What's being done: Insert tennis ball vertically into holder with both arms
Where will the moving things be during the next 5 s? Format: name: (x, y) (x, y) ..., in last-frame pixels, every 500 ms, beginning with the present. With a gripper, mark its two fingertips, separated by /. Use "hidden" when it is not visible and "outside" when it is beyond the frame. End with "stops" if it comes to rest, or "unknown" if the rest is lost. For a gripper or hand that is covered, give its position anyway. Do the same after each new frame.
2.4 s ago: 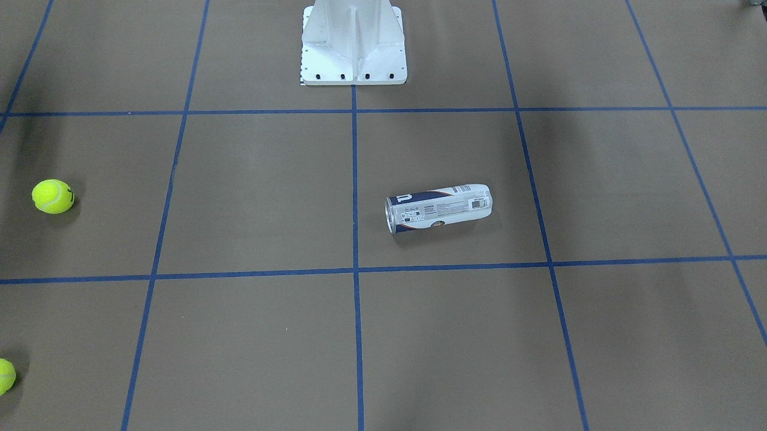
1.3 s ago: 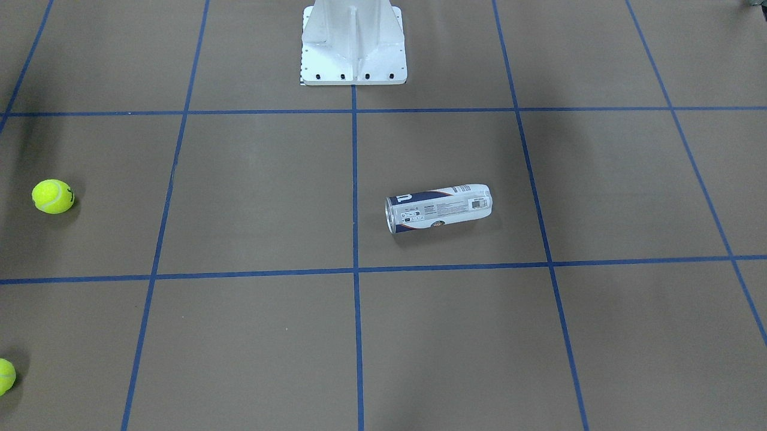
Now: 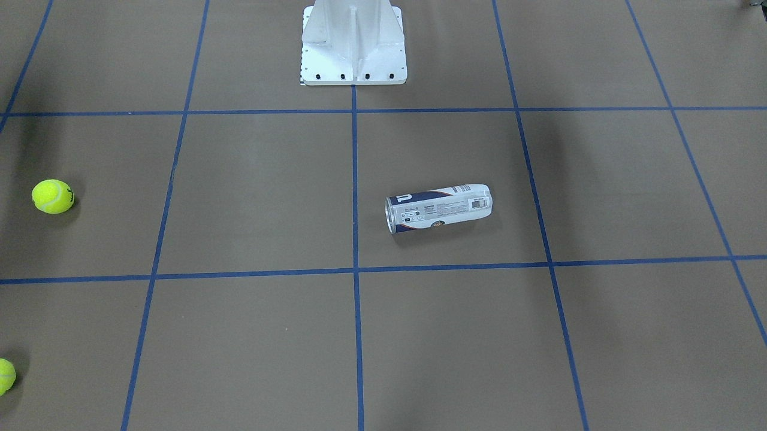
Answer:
robot's left gripper: outside outside outside/(750, 219) (664, 251)/(620, 211) (560, 241)/(532, 198) (484, 228)/(466, 188) (427, 217)/(420, 180) (413, 228)/(404, 191) (412, 227)/(399, 191) (405, 230)/(392, 195) (403, 232)/(391, 197)

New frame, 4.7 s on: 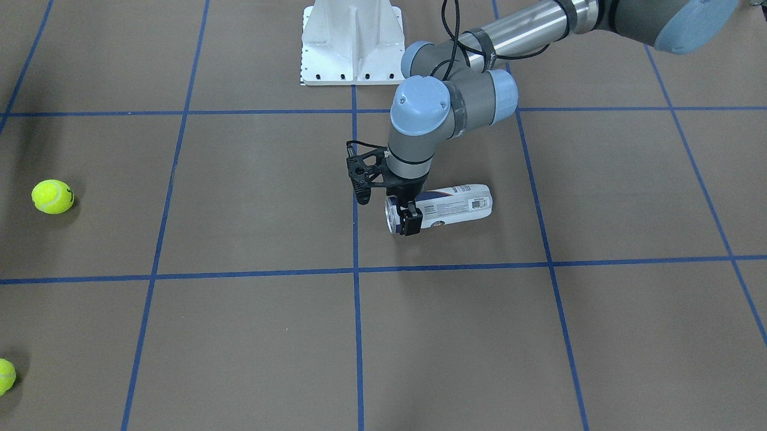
tennis ball can: (439, 208) (439, 206) (438, 205) (436, 204) (433, 204) (407, 197) (373, 187) (338, 178) (342, 188) (348, 198) (346, 197)
robot's left gripper: (404, 233)/(392, 197) (401, 231)/(390, 196) (398, 232)/(388, 198) (398, 232)/(388, 200) (394, 230)/(385, 201) (378, 223)/(368, 192) (331, 201)/(317, 167) (310, 191)/(289, 152) (339, 200)/(312, 158) (351, 206)/(326, 168) (345, 204)/(323, 170)

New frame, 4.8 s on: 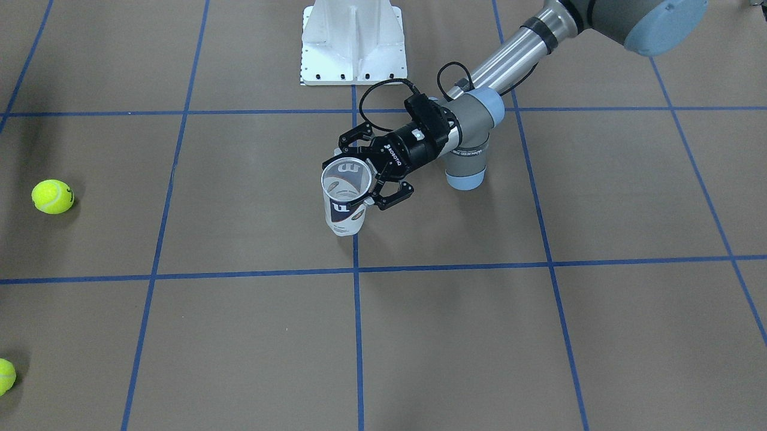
yellow tennis ball: (53, 196) (53, 196) (53, 196) (53, 196) (53, 196) (53, 196) (53, 196) (55, 194) (60, 191) (94, 186) (143, 178)
robot's right gripper: outside outside outside (43, 189)/outside (59, 180)/(9, 185) (63, 180)/(14, 186) (72, 187)/(23, 193) (72, 192)/(27, 197) (77, 188)/(44, 192) (111, 182)/(79, 186) (188, 167)/(154, 167)

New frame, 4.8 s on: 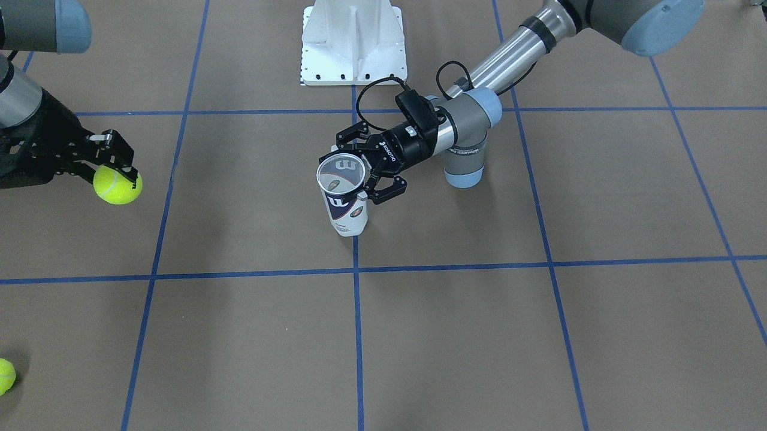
yellow tennis ball: (117, 183) (195, 168) (273, 152) (339, 141) (341, 152) (342, 163) (345, 178) (349, 194) (353, 211) (355, 220) (355, 221)
robot's right gripper: (158, 174)/(124, 176) (264, 150)/(229, 149) (347, 137)/(310, 133) (358, 150)/(321, 145) (358, 153)/(321, 150) (356, 156)/(318, 152) (364, 153)/(309, 149) (361, 154)/(305, 151) (331, 164)/(275, 164) (308, 167)/(251, 168) (253, 182)/(193, 188)

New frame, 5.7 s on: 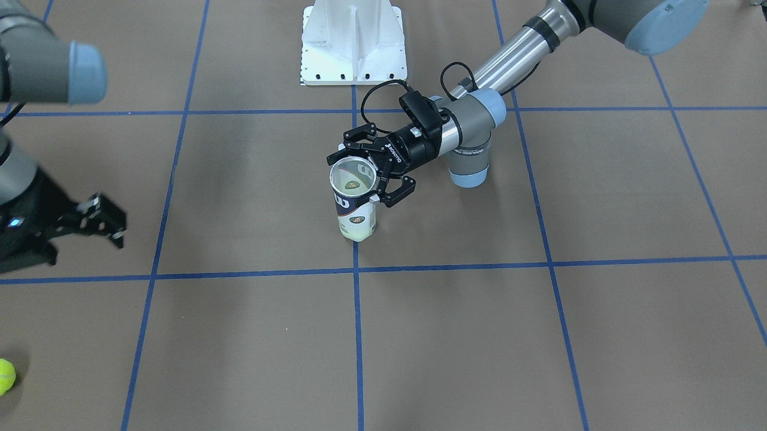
yellow tennis ball: (1, 376) (1, 376) (1, 377) (0, 378) (11, 368) (49, 334) (120, 275) (221, 206) (326, 145) (335, 156) (344, 168)
robot's right gripper: (109, 256)/(47, 271) (43, 316)/outside (9, 356)/outside (15, 371)/outside (3, 379)/outside (47, 346)/(0, 356) (149, 276)/(111, 279) (275, 189)/(238, 189) (350, 153)/(312, 149) (366, 150)/(327, 147) (375, 157)/(335, 154)

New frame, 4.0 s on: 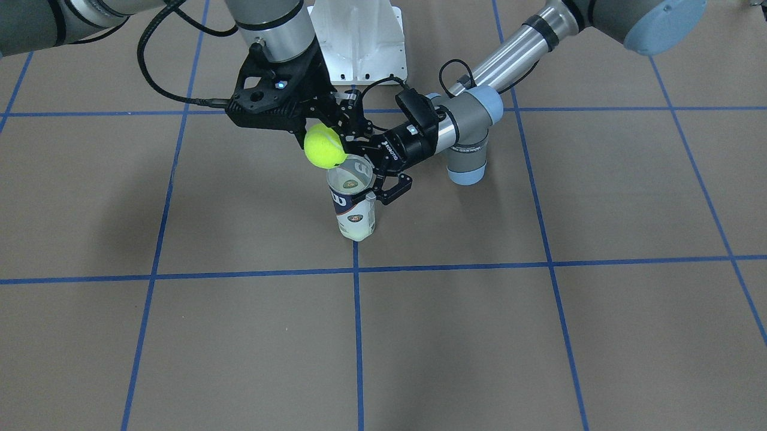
yellow tennis ball: (326, 145) (335, 156) (344, 167) (350, 178) (353, 188) (356, 198) stops
robot's left gripper: (349, 200)/(324, 161) (349, 200)/(324, 161) (350, 200)/(325, 162) (350, 200)/(325, 162) (350, 200)/(325, 162) (354, 198)/(326, 157) (398, 205)/(366, 166) (461, 235)/(424, 195) (567, 276)/(520, 239) (722, 290)/(665, 255) outside
robot's right gripper: (349, 153)/(311, 149) (365, 150)/(326, 147) (375, 157)/(335, 154) (378, 155)/(322, 152) (375, 156)/(318, 154) (317, 185)/(257, 186) (171, 230)/(104, 239) outside outside outside outside

